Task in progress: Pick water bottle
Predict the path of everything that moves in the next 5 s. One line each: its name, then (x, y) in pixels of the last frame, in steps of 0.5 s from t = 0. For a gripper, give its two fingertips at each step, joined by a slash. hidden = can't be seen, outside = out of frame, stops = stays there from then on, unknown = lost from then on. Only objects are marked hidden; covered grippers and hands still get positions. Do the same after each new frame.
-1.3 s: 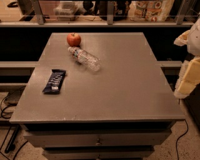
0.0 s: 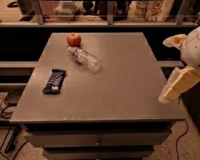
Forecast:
robot gripper: (162, 100)/(164, 43) (152, 97)/(156, 42) (142, 93)/(148, 42) (131, 88)/(139, 41) (118, 78)/(129, 40) (111, 72)/(122, 39) (108, 72)/(120, 40) (100, 73)/(113, 43) (92, 75)/(105, 46) (88, 75)/(100, 50) (85, 72)/(95, 53)

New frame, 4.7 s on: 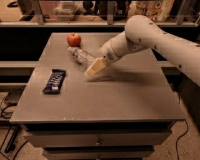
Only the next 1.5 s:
clear plastic water bottle: (85, 58) (83, 56) (83, 50) (82, 46)
robot gripper: (87, 75)/(98, 51) (86, 69)/(94, 53) (88, 63)/(94, 48) (89, 58)/(95, 44)

